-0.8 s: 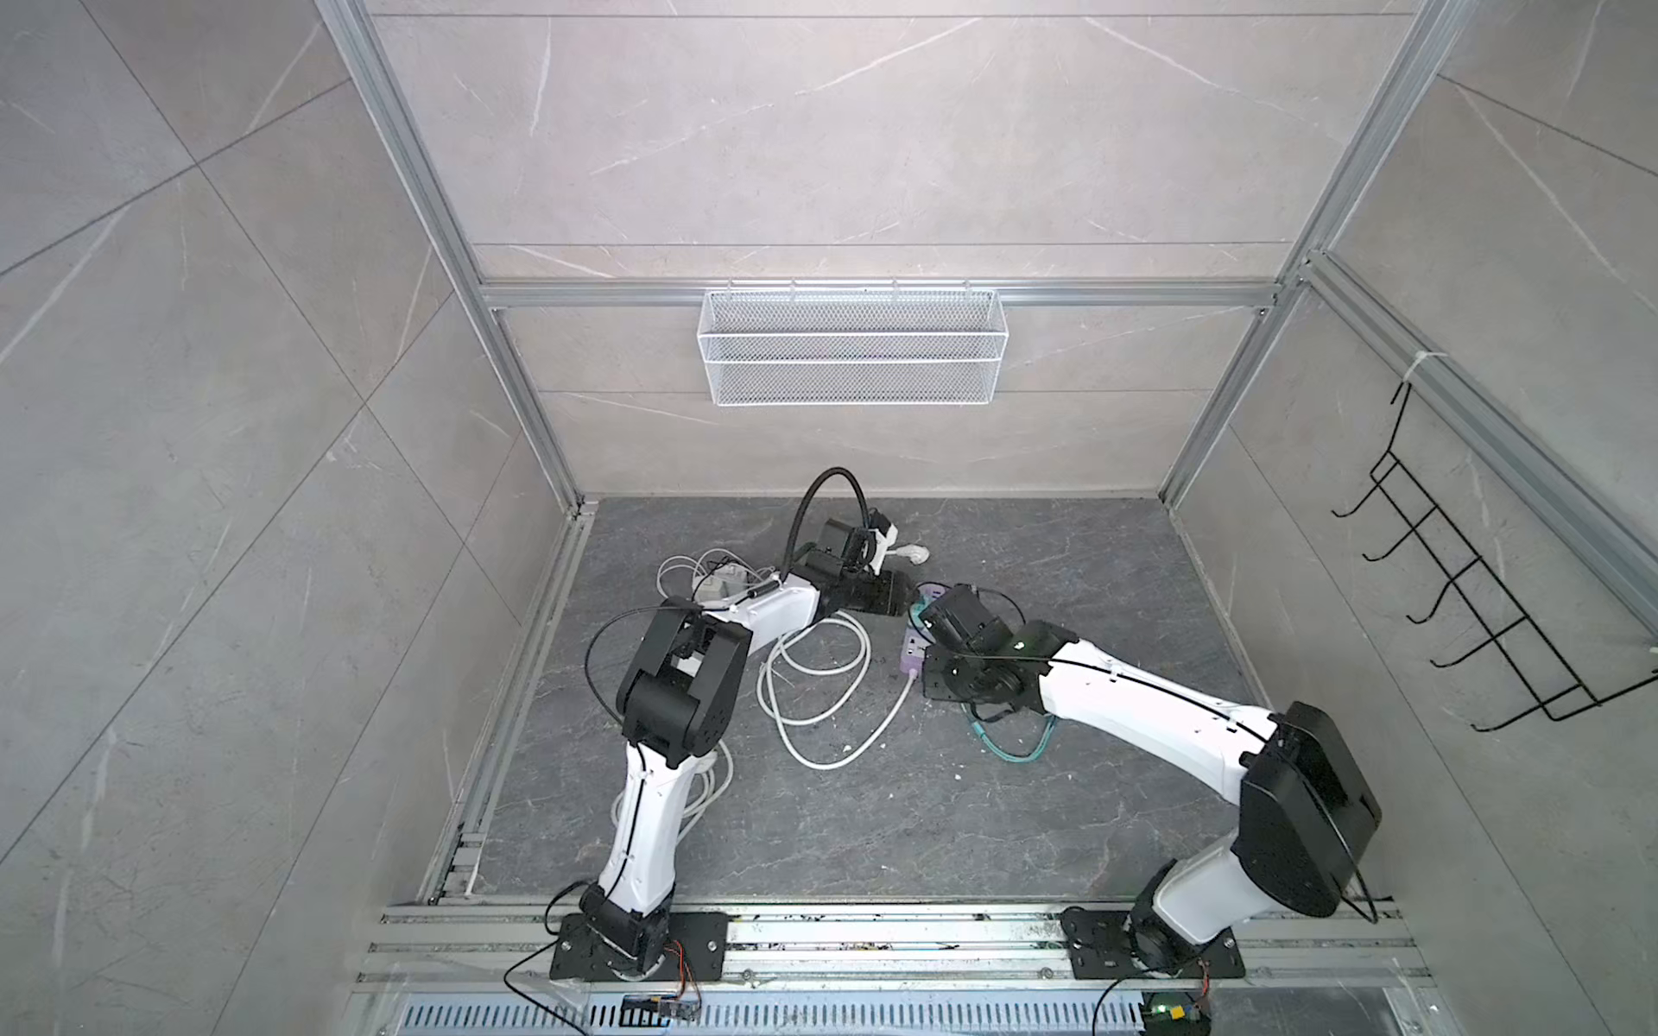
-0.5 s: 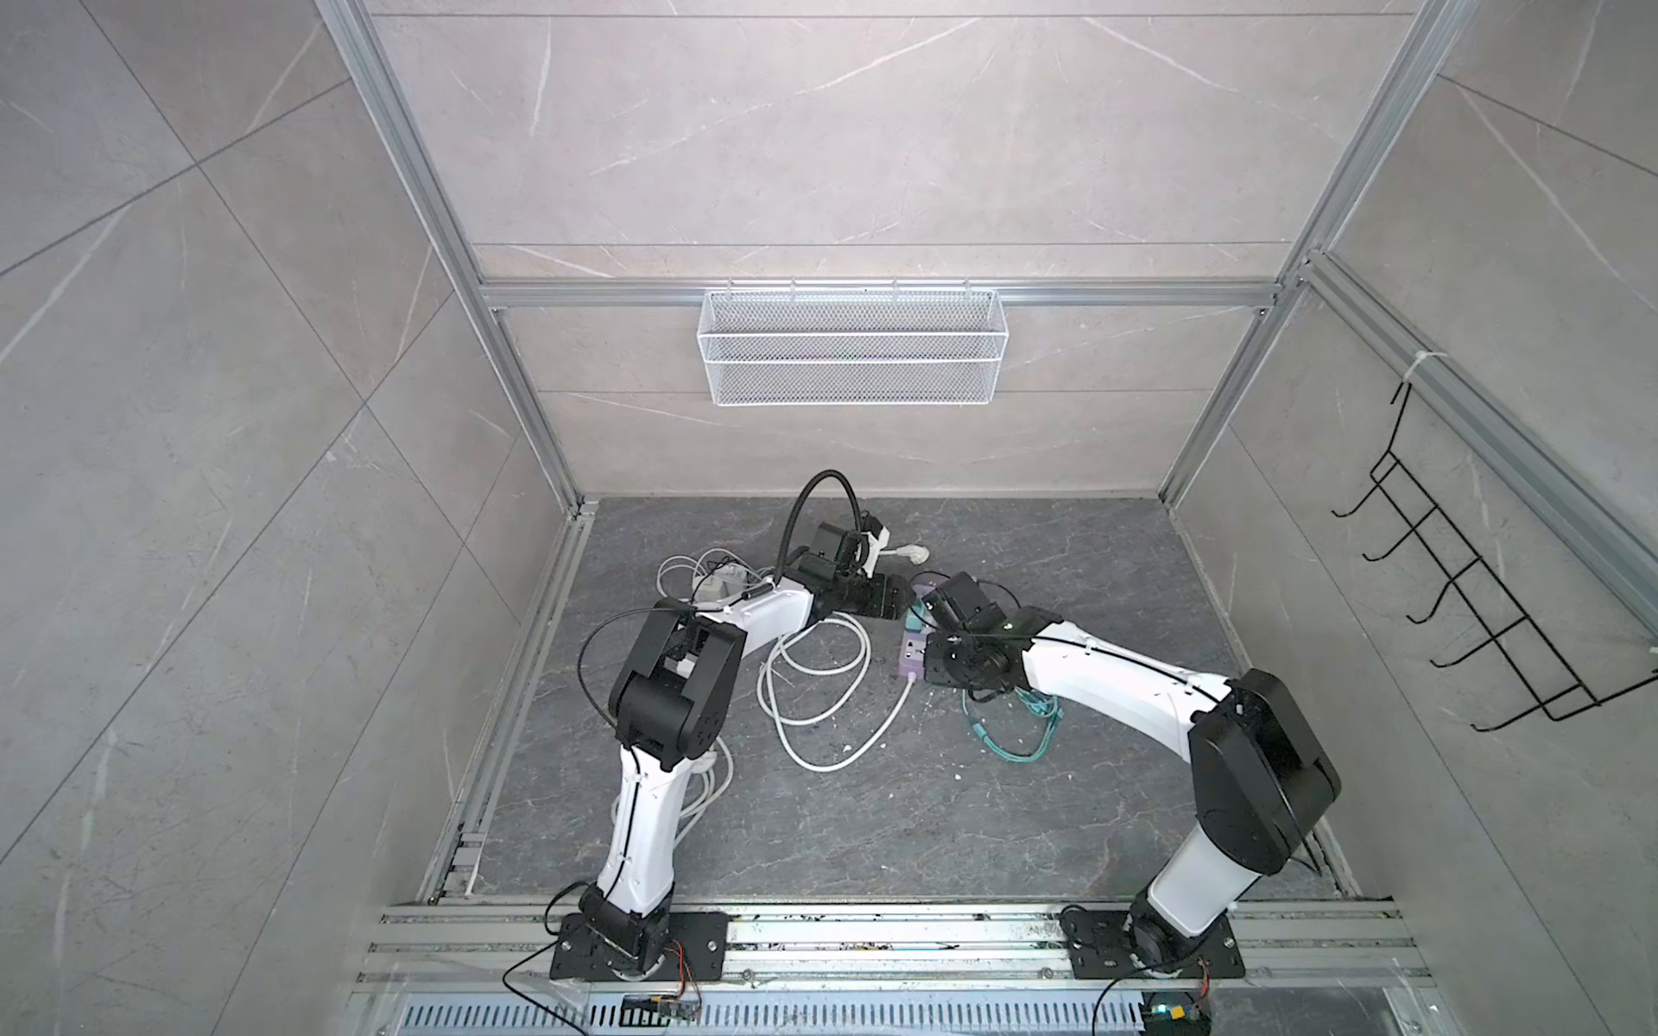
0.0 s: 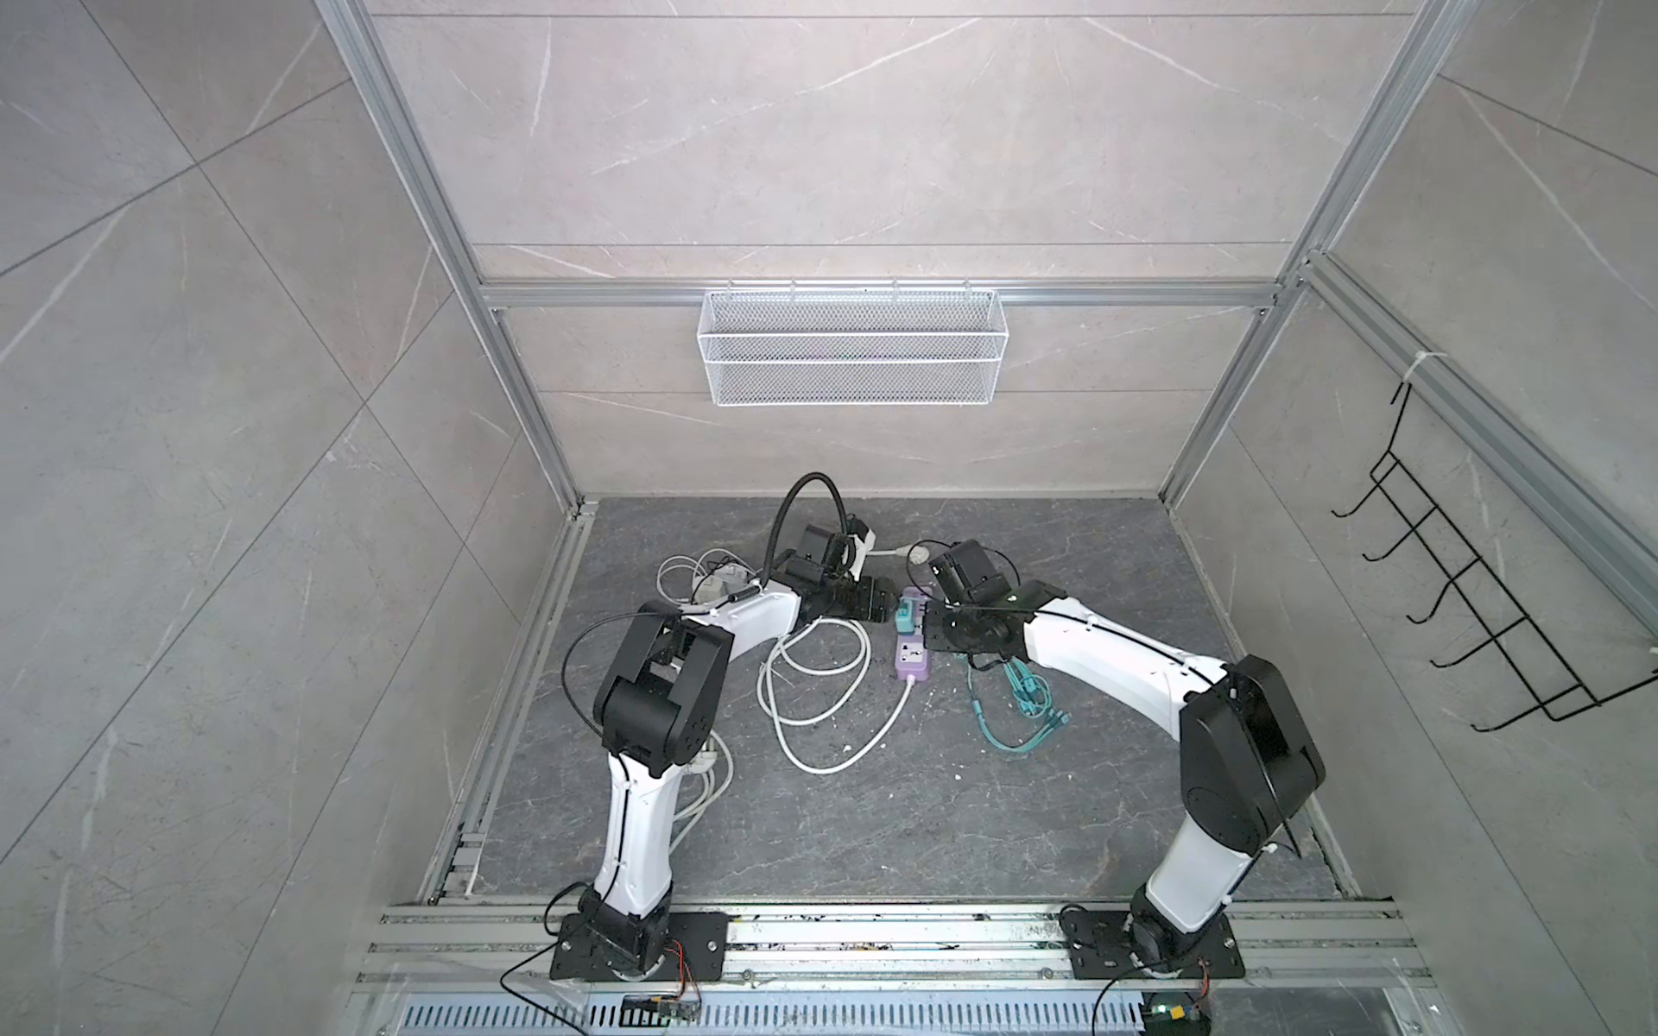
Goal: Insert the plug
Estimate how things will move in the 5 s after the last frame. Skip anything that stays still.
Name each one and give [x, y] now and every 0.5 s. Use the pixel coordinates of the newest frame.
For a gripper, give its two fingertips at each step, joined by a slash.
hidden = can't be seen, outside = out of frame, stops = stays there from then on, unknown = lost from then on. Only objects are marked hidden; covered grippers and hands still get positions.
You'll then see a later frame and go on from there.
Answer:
robot's left gripper: [866, 594]/[904, 599] [872, 602]/[909, 607] [851, 596]/[891, 597] [812, 602]/[853, 598] [812, 602]/[852, 598] [812, 601]/[853, 597] [812, 601]/[853, 596] [810, 596]/[851, 592] [787, 598]/[831, 595] [773, 597]/[819, 593] [764, 593]/[812, 589]
robot's right gripper: [931, 629]/[947, 630] [923, 634]/[939, 635] [914, 632]/[930, 633] [913, 631]/[929, 632] [908, 638]/[924, 639] [909, 636]/[925, 638] [908, 637]/[924, 641] [903, 639]/[919, 642] stops

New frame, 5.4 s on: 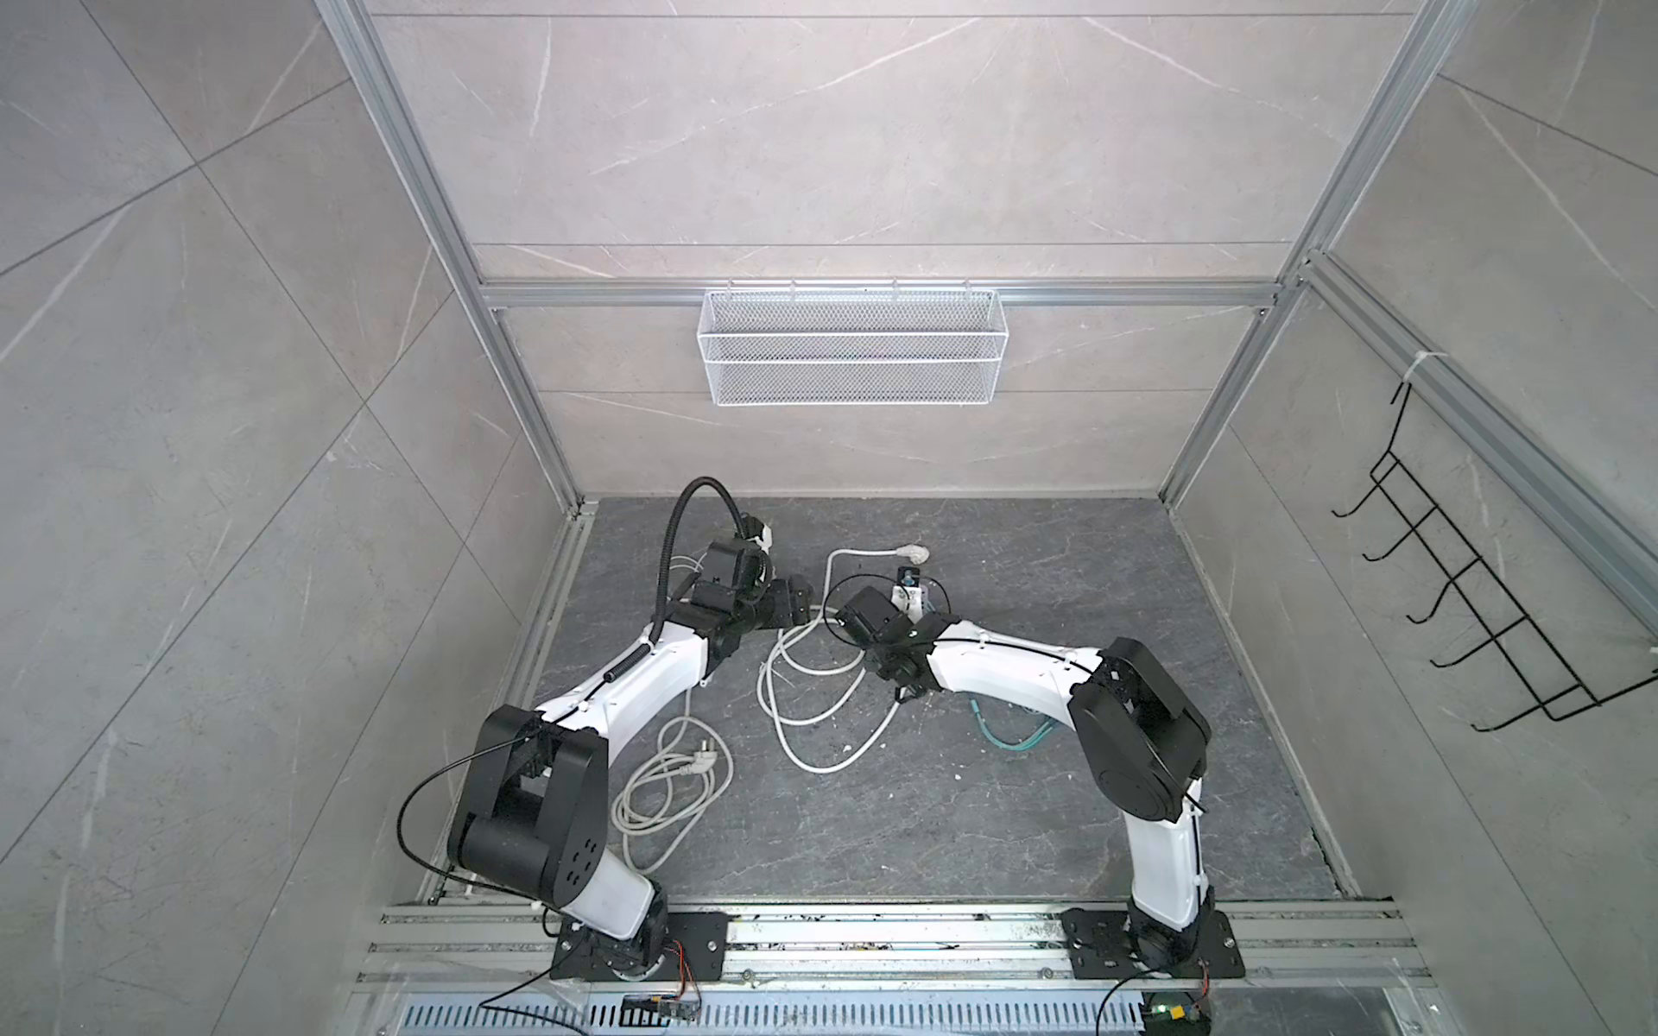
robot's left gripper: [760, 593]/[809, 589] [756, 593]/[806, 591] [756, 593]/[806, 591] [757, 594]/[807, 591] [713, 595]/[767, 587] [637, 606]/[703, 587] [599, 617]/[668, 598] [622, 642]/[687, 636] [621, 661]/[685, 655] stops
robot's right gripper: [894, 646]/[910, 648] [882, 643]/[898, 643] [883, 643]/[899, 642] [875, 681]/[906, 676] [895, 679]/[931, 675] [993, 639]/[1041, 635] [1041, 594]/[1122, 601] [1058, 624]/[1130, 636] [1060, 636]/[1130, 642] [1043, 644]/[1108, 644] [1040, 637]/[1103, 636]

